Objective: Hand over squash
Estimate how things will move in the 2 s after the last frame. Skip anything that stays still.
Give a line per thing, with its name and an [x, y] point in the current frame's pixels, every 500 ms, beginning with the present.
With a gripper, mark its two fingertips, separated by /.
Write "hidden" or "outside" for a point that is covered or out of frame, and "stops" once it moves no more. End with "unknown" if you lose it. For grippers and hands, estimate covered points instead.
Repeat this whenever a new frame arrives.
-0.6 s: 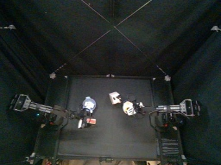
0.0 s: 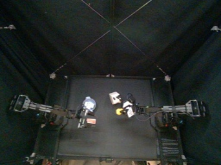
yellow squash: [120, 111] [112, 114] [109, 116] stops
left gripper: [95, 116]/[93, 125] [101, 113]/[100, 121] [105, 111]/[104, 120] [106, 112]/[105, 121] [108, 112]/[106, 122]
right gripper: [121, 113]/[120, 111] [113, 115]/[114, 113] [110, 116]/[111, 114] stops

